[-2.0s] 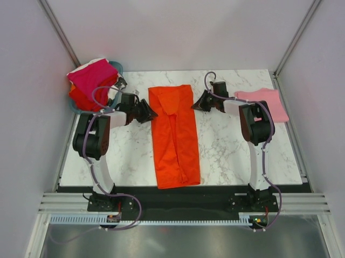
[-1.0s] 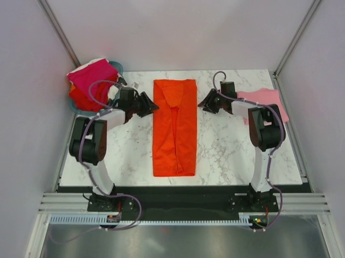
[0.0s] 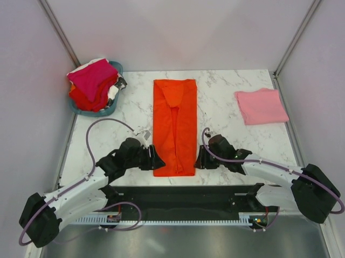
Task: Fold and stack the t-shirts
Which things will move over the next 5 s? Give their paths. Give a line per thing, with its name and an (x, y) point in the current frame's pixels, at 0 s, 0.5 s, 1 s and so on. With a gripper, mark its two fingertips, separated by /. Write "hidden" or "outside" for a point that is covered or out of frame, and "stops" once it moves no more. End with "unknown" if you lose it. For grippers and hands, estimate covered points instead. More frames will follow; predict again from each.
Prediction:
orange t-shirt: (175, 127) (175, 127) (175, 127) (175, 128) (175, 128) (176, 129) (176, 129) (176, 129) (176, 129) (176, 127) (175, 116)
robot's left gripper: (158, 164)/(165, 164) (169, 169)/(176, 170) (178, 166)/(185, 166) (188, 163)/(189, 163) (181, 169)/(181, 169) (182, 172)/(183, 172) (170, 168)/(175, 168) (151, 177)/(158, 175) (159, 176)/(159, 176) (158, 171)/(158, 171) (155, 145)/(155, 145)
robot's right gripper: (194, 166)/(200, 166) (193, 172)/(196, 172) (195, 173)/(195, 173) (197, 173)/(197, 173) (197, 173)/(197, 173) (197, 173)/(197, 173) (198, 173)/(198, 173) (199, 173)/(199, 173) (199, 173)/(199, 173) (198, 171)/(198, 171) (193, 140)/(193, 140)

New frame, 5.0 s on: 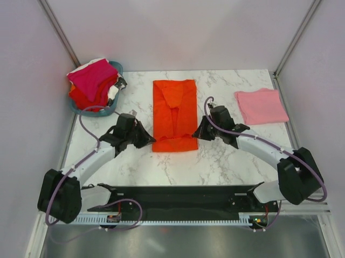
orange t-shirt: (175, 116) (174, 112) (174, 109) (174, 106) (175, 105) (175, 105) (175, 105) (175, 105) (175, 105) (174, 107) (174, 117)
robot's left gripper: (155, 140)/(155, 140) (155, 119)/(155, 119) (156, 107)/(156, 107) (157, 104)/(158, 104) (155, 107)/(161, 102) (148, 124)/(154, 119) (148, 132)/(153, 128) (149, 133)/(153, 130) (151, 133)/(154, 131) (154, 132)/(154, 132) (154, 143)/(154, 143)
robot's right gripper: (193, 136)/(193, 136) (195, 120)/(195, 120) (196, 112)/(196, 112) (196, 108)/(196, 108) (194, 102)/(200, 106) (200, 120)/(205, 122) (197, 131)/(201, 133) (195, 133)/(197, 134) (195, 134)/(195, 134) (195, 134)/(195, 134) (200, 141)/(200, 141)

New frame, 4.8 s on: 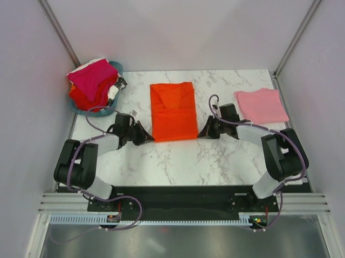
orange t-shirt: (174, 112) (176, 128) (175, 127) (174, 125) (173, 123) (172, 119) (171, 112) stops
robot's left gripper: (154, 139)/(154, 139) (161, 152)/(161, 152) (160, 152)/(160, 152) (152, 132)/(152, 132) (148, 119)/(148, 119) (146, 108)/(146, 108) (148, 98)/(148, 98) (144, 102)/(150, 96) (143, 105)/(149, 99) (144, 108)/(149, 103) (147, 107)/(150, 104)
robot's right gripper: (198, 137)/(198, 137) (205, 143)/(205, 143) (208, 136)/(208, 136) (204, 120)/(204, 120) (199, 109)/(199, 109) (194, 101)/(194, 101) (190, 94)/(190, 94) (188, 96)/(196, 100) (188, 99)/(193, 102) (189, 101)/(189, 101) (189, 101)/(189, 101)

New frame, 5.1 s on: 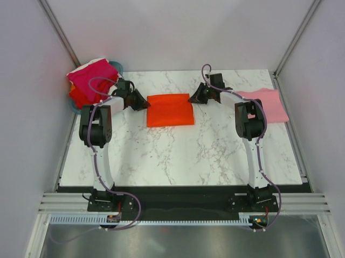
orange t-shirt: (170, 110) (173, 111) (198, 108) (230, 102) (258, 105) (233, 110) (208, 115) (192, 118) (188, 119) stops
robot's left gripper: (148, 107)/(150, 105) (153, 107)/(153, 107) (177, 107)/(177, 107) (211, 99)/(211, 99) (249, 102)/(249, 102) (226, 105)/(226, 105) (173, 117)/(173, 117) (167, 116)/(167, 116) (159, 112)/(166, 108) (158, 109)/(164, 106) (157, 107)/(164, 104)
robot's right gripper: (189, 101)/(189, 101) (192, 100)/(192, 100) (212, 88)/(212, 88) (249, 88)/(249, 88) (287, 90)/(287, 90) (266, 89)/(266, 89) (224, 104)/(224, 104) (215, 103)/(215, 103) (219, 93)/(226, 95) (244, 101)/(244, 101) (249, 108)/(249, 108)

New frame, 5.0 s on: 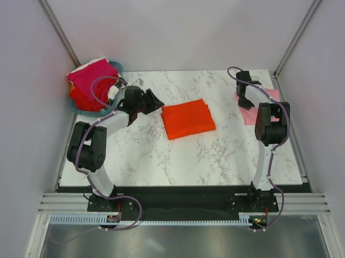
orange t-shirt: (188, 119) (188, 119) (188, 119) (188, 119) (188, 119) (188, 119) (188, 119) (188, 119) (187, 119) (195, 119) (227, 111)
folded pink t-shirt: (261, 107) (254, 110) (245, 114) (241, 116) stops
robot's left gripper: (157, 107)/(164, 104) (157, 110)/(163, 107) (155, 114)/(162, 110) (152, 118)/(161, 113) (157, 121)/(166, 117) (160, 121)/(168, 117) (160, 119)/(169, 115) (161, 119)/(168, 116) (166, 116)/(166, 116) (174, 113)/(174, 113) (207, 112)/(207, 112)
robot's right gripper: (249, 109)/(249, 109) (241, 116)/(241, 116) (226, 121)/(226, 121) (216, 101)/(226, 103) (203, 104)/(212, 107) (204, 105)/(211, 108) (204, 106)/(206, 107) (204, 107)/(204, 107) (204, 108)/(204, 108) (207, 103)/(207, 103) (251, 94)/(251, 94)

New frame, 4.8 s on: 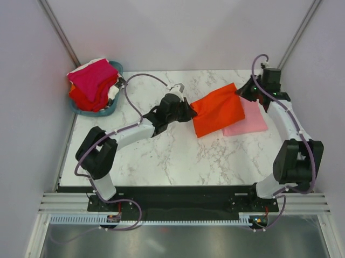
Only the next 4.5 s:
orange t-shirt: (218, 111) (246, 111) (251, 116) (250, 115) (245, 114) (242, 114) stops
robot's left gripper: (196, 113)/(196, 113) (230, 107)/(230, 107) (239, 117)/(239, 117) (238, 113)/(238, 113) (227, 107)/(227, 107) (214, 113)/(221, 112) (205, 106)/(213, 105) (172, 109)/(180, 107) (158, 114)/(165, 112) (154, 114)/(161, 112)
robot's right gripper: (236, 93)/(236, 93) (272, 99)/(272, 99) (275, 103)/(275, 103) (270, 101)/(270, 101) (261, 98)/(261, 98) (254, 95)/(261, 102) (262, 93)/(269, 98) (217, 104)/(218, 104) (211, 113)/(211, 113) (215, 113)/(215, 113)

